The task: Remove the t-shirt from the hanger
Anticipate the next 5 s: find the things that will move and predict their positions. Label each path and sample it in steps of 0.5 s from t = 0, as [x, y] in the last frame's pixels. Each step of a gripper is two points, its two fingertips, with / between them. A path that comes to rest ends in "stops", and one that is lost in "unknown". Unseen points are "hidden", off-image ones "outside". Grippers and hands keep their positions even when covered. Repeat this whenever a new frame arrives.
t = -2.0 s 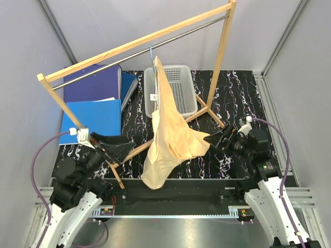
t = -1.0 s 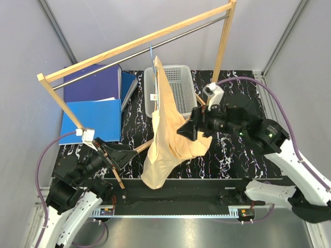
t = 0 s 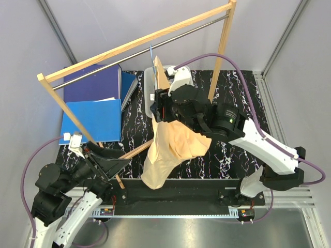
yellow t-shirt: [171, 137] [170, 137] [169, 136] [173, 129] [170, 127] [162, 121] [157, 117] [158, 119] [165, 129] [172, 138] [175, 146]
blue wire hanger: [156, 89] [155, 89] [155, 89] [161, 88] [156, 90] [150, 89] [147, 86] [151, 90] [162, 104] [171, 117] [173, 125]
robot's left gripper: [124, 151]/[129, 159] [123, 152]/[129, 159] [123, 152]/[128, 160] [121, 152]/[126, 162] [122, 152]/[127, 162] [123, 153]/[127, 164] [121, 155]/[123, 169] [127, 152]/[129, 163] [135, 144]/[136, 153] [155, 128]/[153, 135] [178, 121]/[181, 129]
robot's right gripper: [152, 107]/[164, 103] [147, 93]/[156, 91] [151, 90]/[155, 88] [163, 85]/[163, 85] [155, 88]/[155, 88] [150, 88]/[150, 88] [149, 86]/[149, 86] [152, 86]/[152, 86] [166, 92]/[166, 92] [175, 114]/[175, 114] [180, 122]/[180, 122]

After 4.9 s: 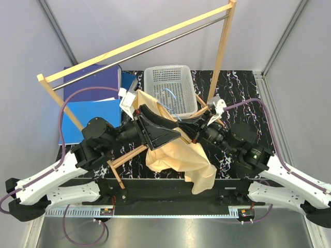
yellow t-shirt: [174, 145] [176, 151] [176, 154] [175, 150] [170, 144] [167, 143] [175, 141] [177, 142] [172, 146] [168, 149] [168, 149]
blue wire hanger: [173, 124] [173, 128] [172, 130] [164, 128] [157, 124] [150, 120] [151, 117] [146, 113] [152, 115] [162, 122] [165, 131]
robot's left gripper: [178, 124]/[180, 133] [175, 107]/[185, 113] [170, 109]/[180, 114] [165, 103]/[165, 103] [151, 98]/[152, 98] [139, 95]/[140, 95] [132, 97]/[132, 97] [122, 98]/[122, 98] [137, 97]/[138, 97] [145, 100]/[146, 100] [163, 107]/[164, 108]
robot's right gripper: [177, 121]/[177, 121] [182, 127]/[182, 127] [178, 126]/[178, 126] [178, 135]/[190, 123] [197, 150]/[209, 135] [196, 142]/[200, 140] [214, 133]/[214, 133] [227, 133]/[227, 133] [192, 132]/[195, 131] [204, 136]/[220, 131] [203, 152]/[212, 138]

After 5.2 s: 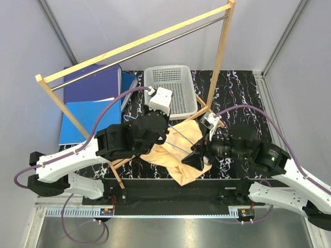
blue wire hanger: [164, 134] [164, 134] [176, 112] [191, 80] [201, 60] [202, 58] [201, 61] [207, 64] [204, 67] [208, 61] [207, 61]
robot's left gripper: [166, 111]/[166, 111] [165, 112]/[166, 112] [149, 114]/[166, 121] [156, 138]/[169, 145] [159, 152]/[171, 158] [158, 158]/[170, 164] [158, 158]/[170, 164] [154, 158]/[168, 163] [152, 159]/[166, 164] [149, 159]/[163, 164] [147, 159]/[162, 164]
robot's right gripper: [183, 160]/[191, 148] [188, 154]/[188, 154] [192, 146]/[192, 146] [203, 107]/[203, 107] [204, 95]/[204, 95] [204, 91]/[204, 91] [200, 94]/[208, 97] [211, 124]/[223, 124] [196, 149]/[207, 157] [180, 165]/[192, 169] [183, 162]/[183, 162]

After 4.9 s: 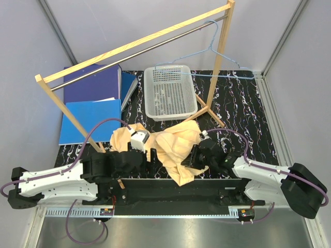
yellow t-shirt: [166, 149] [166, 149] [166, 149] [166, 148] [171, 149] [187, 153] [174, 155] [174, 155] [173, 154] [171, 153] [162, 144]
blue wire hanger: [207, 61] [207, 60] [209, 64] [203, 69] [203, 66] [203, 66] [207, 65] [206, 64] [207, 59] stops
robot's left gripper: [147, 159]/[162, 164] [151, 151]/[168, 162] [175, 151]/[186, 167] [180, 157]/[189, 169] [194, 160]/[194, 160] [190, 148]/[190, 148] [143, 141]/[159, 145] [136, 139]/[154, 142] [141, 144]/[157, 146] [148, 144]/[148, 144] [151, 127]/[152, 127]
robot's right gripper: [182, 163]/[185, 164] [179, 152]/[188, 155] [214, 142]/[227, 149] [224, 144]/[238, 152] [229, 144]/[242, 152] [231, 144]/[243, 152] [230, 144]/[242, 152] [228, 144]/[241, 151] stops

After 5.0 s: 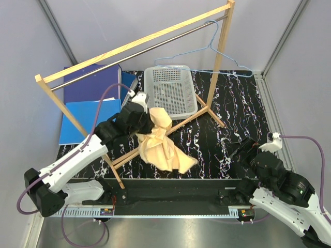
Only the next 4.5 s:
yellow t-shirt: [162, 144] [172, 121] [175, 101] [174, 84] [174, 79] [175, 89] [173, 91] stops
blue wire hanger: [207, 60] [207, 59] [208, 61] [209, 64] [207, 67] stops
white perforated plastic basket: [170, 92] [170, 91] [171, 86] stops
robot's left gripper: [152, 124]/[153, 124] [164, 102]/[165, 102] [164, 77]/[165, 76] [157, 60]/[158, 60] [162, 59]/[163, 59] [174, 83]/[175, 83] [161, 91]/[176, 87] [159, 97]/[174, 94] [165, 157]/[177, 162] unknown
robot's right gripper: [226, 144]/[240, 151] [226, 144]/[240, 151] [226, 144]/[240, 151] [226, 144]/[240, 152] [226, 144]/[240, 151] [226, 144]/[239, 151] [224, 145]/[237, 151] [214, 145]/[227, 151] [202, 149]/[214, 154] unknown

